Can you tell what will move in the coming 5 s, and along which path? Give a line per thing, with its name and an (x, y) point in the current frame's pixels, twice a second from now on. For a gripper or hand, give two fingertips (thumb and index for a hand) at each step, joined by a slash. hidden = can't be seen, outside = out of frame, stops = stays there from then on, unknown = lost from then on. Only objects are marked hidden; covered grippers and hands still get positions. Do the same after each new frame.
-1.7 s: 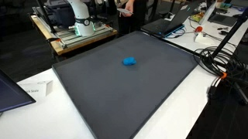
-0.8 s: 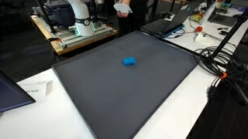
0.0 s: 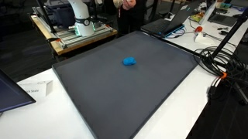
white dough scraper with markers: hidden (126, 0) (127, 1) (127, 2) (124, 2) (118, 5) (118, 7) (123, 10) (134, 16) (146, 23) (151, 28)
human hand: (125, 2)/(127, 6) (122, 3)/(126, 8) (124, 6)/(124, 11) (129, 10)/(127, 14) (141, 15)/(142, 18) (150, 13)/(151, 15) (146, 9)/(147, 12) (142, 7)/(141, 9) outside outside outside
gripper: outside outside outside outside outside (117, 4)/(117, 4) (117, 3)/(117, 3) (125, 4)/(125, 4) (142, 5)/(142, 5) (149, 17)/(150, 17) (152, 26)/(152, 26)

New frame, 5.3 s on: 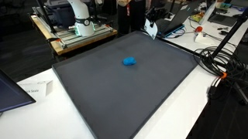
white dough scraper with markers: (151, 29) (145, 45) (141, 54) (141, 59) (139, 62) (135, 66) (128, 67) (121, 68) (118, 66) (120, 62) (123, 58)
gripper: (151, 27)/(152, 27) (145, 42)/(146, 42) (140, 53)/(141, 53) (140, 56)/(141, 56) (139, 58)/(140, 58) (135, 62)/(136, 62) (128, 64)/(129, 63) (121, 64)/(122, 64) (119, 63)/(119, 63) (119, 55)/(119, 55) (126, 51)/(127, 51)

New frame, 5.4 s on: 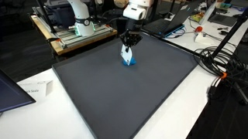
white dough scraper with markers: (126, 54) (126, 55) (127, 56) (125, 55) (121, 54) (121, 54) (120, 53) (121, 53) (127, 51) (133, 46) (133, 45)
gripper: (127, 52)/(128, 52) (129, 53)/(130, 53) (129, 54)/(129, 54) (127, 54)/(127, 54) (123, 53)/(124, 53) (123, 52)/(124, 52) (121, 50)/(122, 51) (121, 50)/(121, 51) (128, 47)/(129, 48) (134, 41)/(134, 41) (134, 41)/(134, 41)

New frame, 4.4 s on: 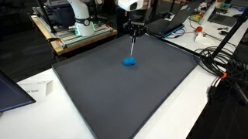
white dough scraper with markers: (133, 46) (133, 45) (135, 48) (134, 51) (133, 54) (133, 56) (134, 57) (134, 59) (134, 61) stops
gripper: (133, 42)/(133, 42) (134, 41)/(134, 41) (136, 44)/(137, 45) (135, 48)/(136, 49) (135, 51)/(136, 51) (135, 52)/(136, 53) (136, 54)/(137, 54) (137, 56)/(137, 56) (136, 58)/(137, 58) stops

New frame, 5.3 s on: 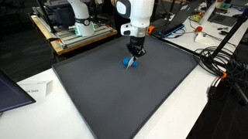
white dough scraper with markers: (131, 62) (128, 64) (120, 67) (114, 66) (117, 61) (134, 52) (145, 49) (148, 51) (151, 51) (150, 56) (148, 59)
gripper: (134, 60)/(134, 60) (130, 62)/(130, 63) (119, 66)/(120, 67) (112, 68)/(112, 68) (113, 61)/(113, 61) (132, 51)/(133, 51) (148, 43)/(149, 43) (147, 49)/(148, 49) (149, 48)/(150, 48) (150, 53)/(151, 53) (145, 58)/(146, 57)

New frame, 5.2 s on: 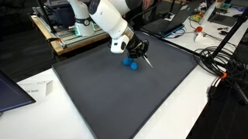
white dough scraper with markers: (147, 60) (148, 63) (148, 62) (146, 59) (144, 58) (143, 55) (142, 50) (142, 51) (142, 53) (140, 53) (139, 52)
gripper: (145, 58)/(145, 58) (145, 61)/(146, 60) (145, 61)/(146, 60) (141, 58)/(142, 58) (140, 57)/(140, 56) (138, 55)/(139, 55) (139, 50)/(140, 49) (139, 52)/(139, 51) (140, 54)/(140, 54) (138, 53)/(138, 53) (136, 51)/(136, 51)

